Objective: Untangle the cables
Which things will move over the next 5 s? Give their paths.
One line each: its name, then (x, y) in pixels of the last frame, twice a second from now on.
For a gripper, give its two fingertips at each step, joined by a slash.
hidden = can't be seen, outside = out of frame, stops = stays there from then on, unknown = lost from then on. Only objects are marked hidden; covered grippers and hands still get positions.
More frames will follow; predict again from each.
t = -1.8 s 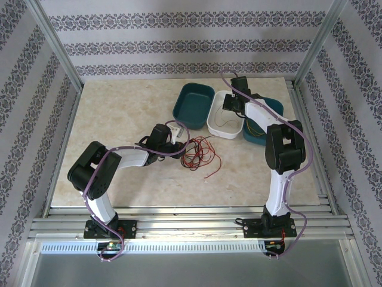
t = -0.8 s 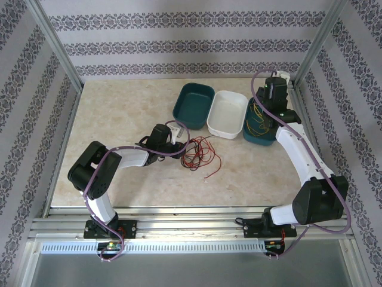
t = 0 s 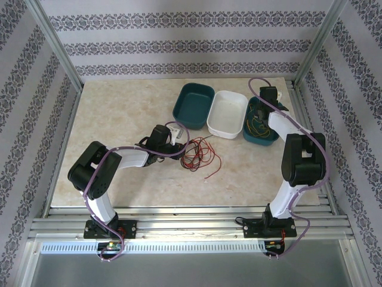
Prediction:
red cable: (198, 152) (198, 152) (198, 152) (198, 152) (198, 152) (199, 151) (199, 148) (198, 139) (203, 124) (213, 110) (223, 98)
robot's right gripper: (264, 111)/(267, 112) (263, 109)/(273, 114) (231, 122)/(241, 124) (203, 143)/(211, 144) (202, 142)/(202, 142) (201, 139)/(202, 139) (200, 130)/(201, 130) (206, 120)/(206, 119) (209, 105)/(209, 105) (217, 87)/(217, 87) (234, 77)/(234, 77)

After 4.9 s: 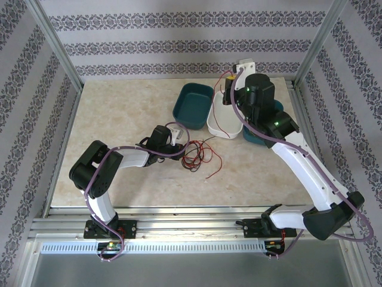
red cable: (221, 99) (230, 97) (229, 103) (221, 110) (220, 118) stops
robot's left gripper: (185, 150)/(185, 150) (185, 150)/(185, 150) (185, 149)/(185, 149) (186, 146)/(186, 146) (187, 145)/(187, 145) (187, 145)/(187, 145) (188, 143)/(188, 143) (189, 142)/(189, 142) stops
robot's right gripper: (229, 79)/(230, 78) (244, 75)/(244, 75) (241, 80)/(241, 81) (233, 95)/(234, 95) (231, 110)/(231, 110) (224, 111)/(231, 113) (225, 103)/(234, 105) (212, 121)/(216, 121) (207, 137)/(211, 136) (204, 143)/(206, 142) (206, 144)/(207, 144)

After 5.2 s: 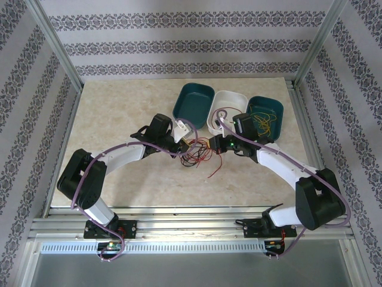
red cable: (201, 149) (203, 146) (209, 141) (217, 132) (222, 122) (226, 113) (229, 107) (228, 114) (228, 117) stops
robot's left gripper: (188, 145)/(189, 147) (187, 145)/(190, 149) (194, 145)/(198, 150) (185, 140)/(191, 148) (177, 134)/(187, 144) (170, 130)/(186, 141) (163, 130)/(181, 137) (163, 128)/(181, 135) (163, 134)/(181, 139) (163, 136)/(180, 141) (164, 138)/(178, 142)
robot's right gripper: (208, 142)/(208, 142) (210, 139)/(210, 139) (216, 133)/(216, 133) (230, 126)/(230, 126) (239, 109)/(240, 109) (241, 93)/(242, 93) (239, 95)/(240, 95) (236, 109)/(237, 109) (232, 108)/(238, 109) (231, 106)/(241, 108) (223, 115)/(243, 116)

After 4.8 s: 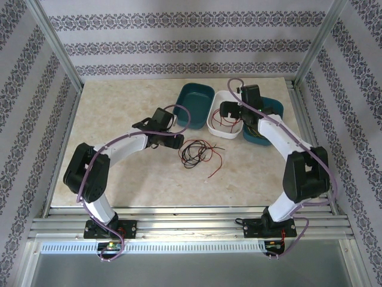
red cable: (204, 155) (204, 155) (204, 155) (204, 155) (204, 155) (204, 155) (203, 155) (203, 152) (205, 146) (206, 141) (206, 137)
robot's left gripper: (162, 136)/(179, 141) (169, 144)/(177, 146) (174, 146)/(180, 147) (175, 148)/(180, 149) (175, 148)/(181, 149) (176, 149)/(180, 150) (178, 151)/(178, 151) (171, 147)/(171, 147) (176, 131)/(176, 131) (181, 122)/(181, 122) (182, 122)/(182, 122)
robot's right gripper: (224, 109)/(244, 111) (224, 119)/(244, 121) (228, 120)/(249, 123) (228, 120)/(249, 123) (228, 120)/(249, 123) (228, 120)/(249, 124) (228, 119)/(249, 123) (225, 118)/(245, 122) (209, 127)/(227, 125) (205, 133)/(217, 131) (204, 139)/(212, 138)

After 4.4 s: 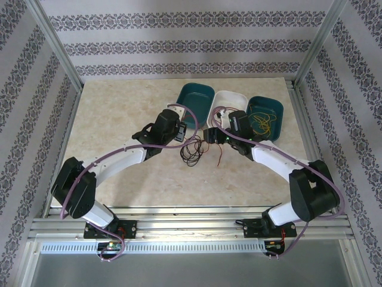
red cable: (207, 142) (206, 138) (205, 134) (204, 130) (210, 119) (216, 108) (222, 96) (224, 103) (226, 109) (225, 115) (225, 116)
robot's left gripper: (181, 123)/(181, 123) (182, 123)/(182, 123) (183, 121)/(183, 121) (181, 121)/(181, 121) (177, 122)/(188, 127) (172, 121)/(192, 130) (170, 121)/(191, 130) stops
robot's right gripper: (205, 132)/(218, 130) (204, 138)/(213, 137) (204, 138)/(209, 138) (207, 134)/(207, 134) (214, 125)/(215, 125) (235, 105)/(235, 105) (236, 98)/(237, 98) (240, 103)/(240, 104) (240, 112)/(240, 112) (234, 121)/(235, 122) (234, 111)/(241, 114)

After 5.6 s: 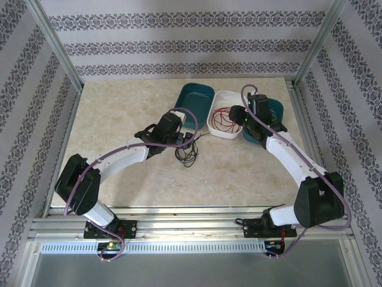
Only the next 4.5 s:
black cable: (188, 151) (188, 151) (188, 151) (188, 151) (189, 151) (190, 154) (190, 160) (190, 163) (190, 163) (191, 159)
robot's left gripper: (169, 130)/(188, 137) (178, 138)/(187, 140) (180, 138)/(188, 139) (186, 138)/(189, 139) (188, 138)/(189, 138) (193, 144)/(193, 144) (190, 149)/(194, 150) (191, 147)/(194, 148) (192, 150)/(194, 151) (193, 147)/(193, 147)
robot's right gripper: (233, 111)/(243, 114) (223, 127)/(238, 131) (212, 137)/(227, 140) (207, 142)/(225, 146) (206, 145)/(224, 149) (207, 145)/(225, 149) (208, 145)/(222, 148) (208, 145)/(222, 149) (207, 147)/(223, 151) (206, 147)/(224, 152)

